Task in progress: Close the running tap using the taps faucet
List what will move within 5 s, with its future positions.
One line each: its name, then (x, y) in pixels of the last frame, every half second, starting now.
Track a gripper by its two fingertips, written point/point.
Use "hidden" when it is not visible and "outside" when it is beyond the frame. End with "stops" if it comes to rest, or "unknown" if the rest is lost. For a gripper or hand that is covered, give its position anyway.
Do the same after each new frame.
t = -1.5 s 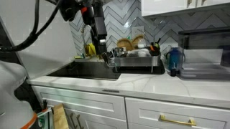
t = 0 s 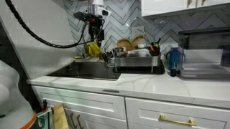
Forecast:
gripper: (100, 47)/(93, 43) (100, 47)/(93, 42) (101, 45)/(94, 40) (106, 49)/(98, 45) (107, 49)/(100, 44) (108, 47)/(100, 42) (108, 47)/(101, 43) (107, 48)/(101, 44) (106, 48)/(100, 44) stops

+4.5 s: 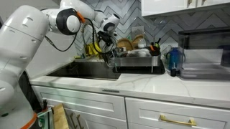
gripper: (106, 48)/(99, 43) (106, 47)/(99, 42) (104, 48)/(98, 43) (105, 47)/(99, 42) (105, 48)/(99, 43) (104, 48)/(98, 43) (101, 47)/(95, 42) (104, 46)/(98, 41) (106, 44)/(100, 39) (106, 40)/(99, 36) (105, 38)/(98, 34)

